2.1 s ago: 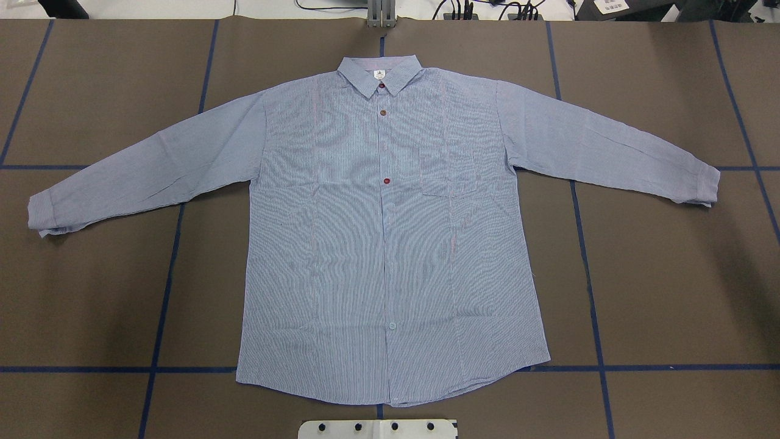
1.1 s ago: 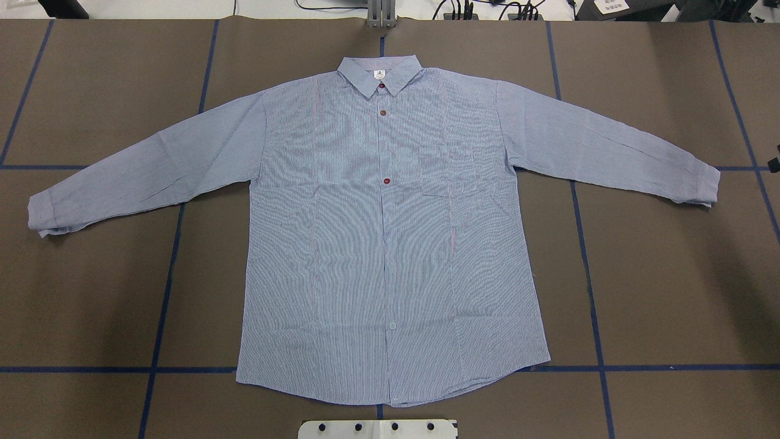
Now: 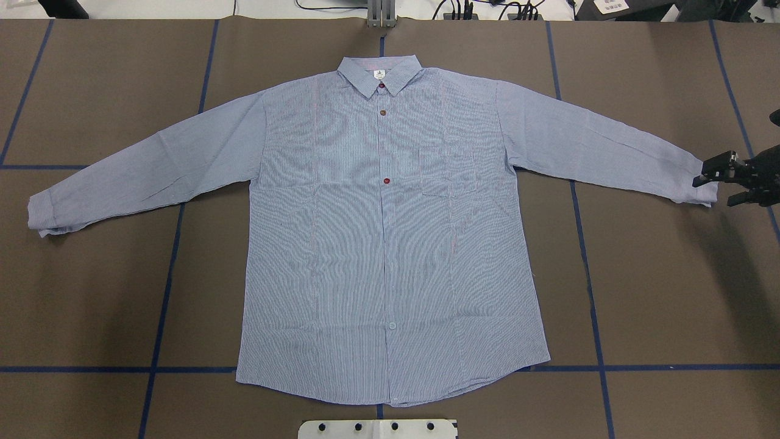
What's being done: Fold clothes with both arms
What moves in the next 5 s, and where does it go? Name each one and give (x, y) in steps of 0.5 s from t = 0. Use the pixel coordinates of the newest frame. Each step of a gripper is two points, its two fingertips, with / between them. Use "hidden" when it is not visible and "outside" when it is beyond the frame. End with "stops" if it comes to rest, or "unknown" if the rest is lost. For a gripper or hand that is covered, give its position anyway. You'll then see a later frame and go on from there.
blue striped shirt: (384, 220) (384, 220) (384, 220) (384, 220) (384, 220) (384, 220) (382, 220) (377, 220) (369, 221) (363, 223) (358, 224)
robot's right gripper: (695, 185)/(728, 202) (694, 190)/(724, 207) (696, 190)/(724, 206) (697, 191)/(722, 205) (701, 196)/(715, 204) (707, 199)/(708, 200) (684, 170)/(684, 170) (597, 109)/(597, 109) (493, 110)/(493, 110) (394, 124)/(394, 124) (343, 133)/(344, 133)

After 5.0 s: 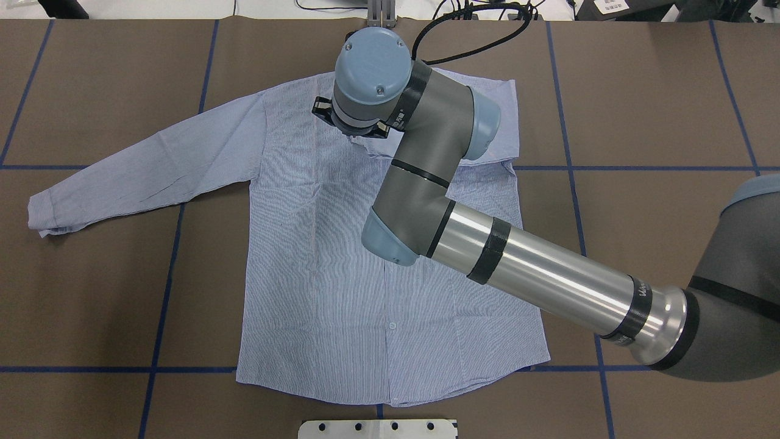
robot's left gripper: outside outside outside outside outside outside outside outside outside outside/(28, 172) outside/(27, 192)
robot's right gripper: (344, 133)/(344, 133) (330, 133)/(330, 134) (320, 126)/(321, 126) (316, 119)/(316, 119) (312, 113)/(313, 113) (301, 105)/(320, 114) (284, 94)/(327, 119) (296, 98)/(339, 123) (371, 101)/(411, 127) (423, 95)/(463, 119) (430, 95)/(470, 120)

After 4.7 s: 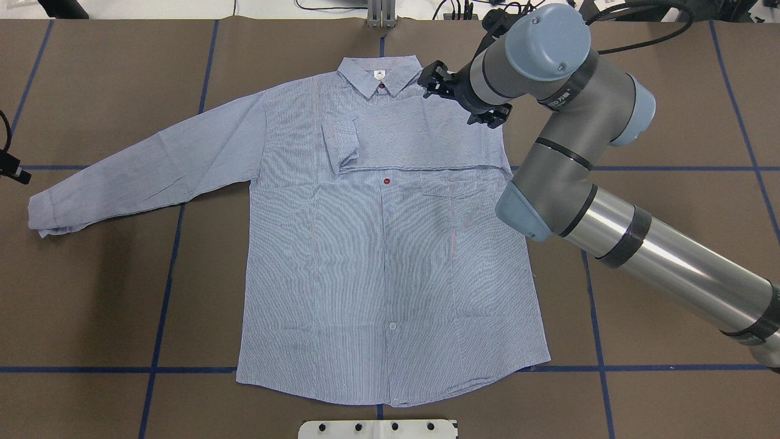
blue striped shirt: (357, 226) (357, 226) (357, 226) (357, 226) (359, 226) (366, 227) (377, 229) (383, 233) (389, 237) stops
robot's left gripper: outside/(28, 182) (6, 196)/(33, 195) (25, 201)/(50, 200) (37, 203)/(46, 203) (54, 195)/(55, 195) (137, 135)/(137, 135) (264, 110)/(264, 110) (378, 96)/(379, 95) (448, 103)/(448, 102) (455, 114)/(455, 113) (455, 119)/(473, 98)
robot's right gripper: (429, 96)/(469, 120) (432, 96)/(472, 120) (435, 98)/(474, 122) (434, 100)/(474, 124) (433, 100)/(473, 124) (470, 99)/(510, 122) (531, 106)/(571, 124) (604, 122)/(645, 134) (633, 126)/(674, 137) stops

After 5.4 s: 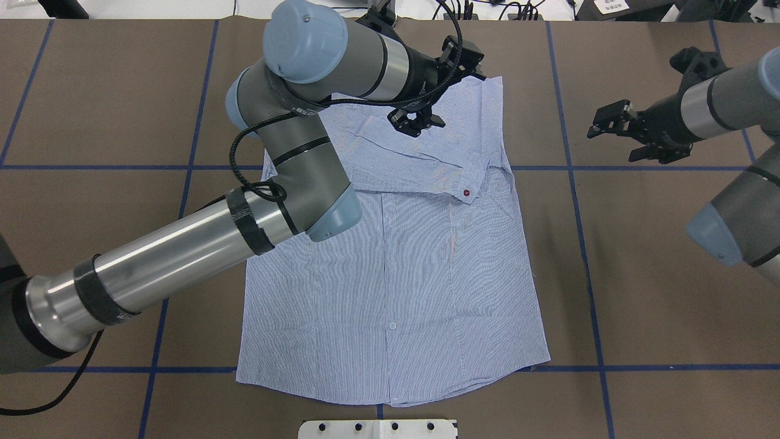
robot's left gripper: (442, 121)/(478, 79) (347, 136)/(384, 104) (314, 145)/(347, 116) (310, 149)/(343, 121) (310, 150)/(343, 121) (310, 150)/(343, 121) (310, 150)/(342, 121) (310, 149)/(342, 120) (308, 151)/(341, 122) (283, 184)/(316, 158) (269, 262)/(304, 241)
robot's right gripper: (590, 135)/(629, 157) (507, 205)/(542, 234) (489, 294)/(520, 328) (521, 328)/(549, 358) (530, 336)/(558, 364) (531, 338)/(558, 366) (531, 341)/(557, 366) (535, 345)/(551, 361) (541, 352)/(542, 352) stops

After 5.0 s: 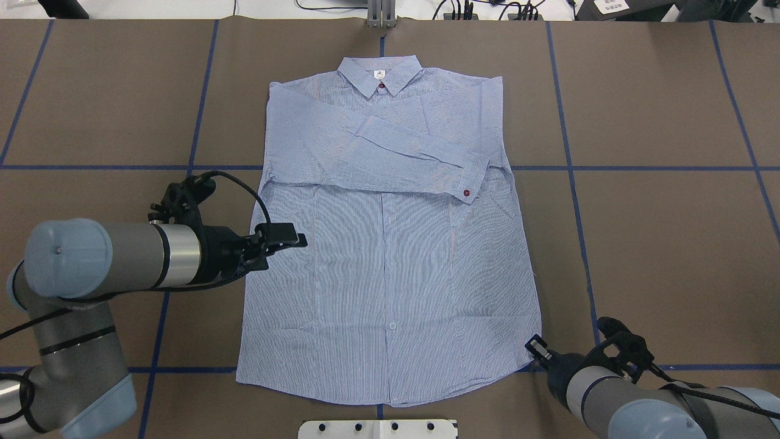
robot's left gripper: (269, 259)/(304, 239) (242, 316)/(280, 296) (235, 358)/(274, 337) (230, 369)/(267, 350) (227, 374)/(264, 356) (229, 376)/(263, 359) (230, 377)/(264, 360) (233, 381)/(262, 365) (239, 381)/(258, 370) (248, 376)/(248, 376) (238, 377)/(239, 377)

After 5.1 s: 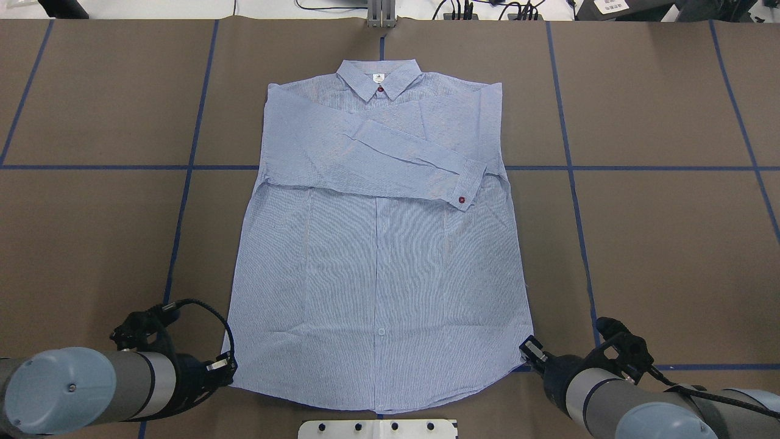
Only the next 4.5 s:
blue striped shirt: (381, 243) (375, 249) (378, 246) (377, 219) (377, 192) (377, 176) (377, 169) (378, 162) (377, 157) (376, 154)
robot's left gripper: (231, 378)/(232, 377) (217, 381)/(218, 380) (246, 352)/(247, 352) (227, 272)/(228, 272) (205, 248)/(206, 248) (186, 222)/(187, 221) (187, 209)/(188, 208) (218, 144)/(219, 143) (228, 119)/(228, 119) (244, 99)/(245, 98)
robot's right gripper: (528, 354)/(528, 355) (520, 368)/(521, 368) (524, 356)/(525, 357) (534, 296)/(535, 297) (545, 251)/(546, 252) (551, 205)/(551, 206) (541, 182)/(541, 183) (531, 126)/(531, 127) (523, 104)/(523, 105) (518, 104)/(518, 105)

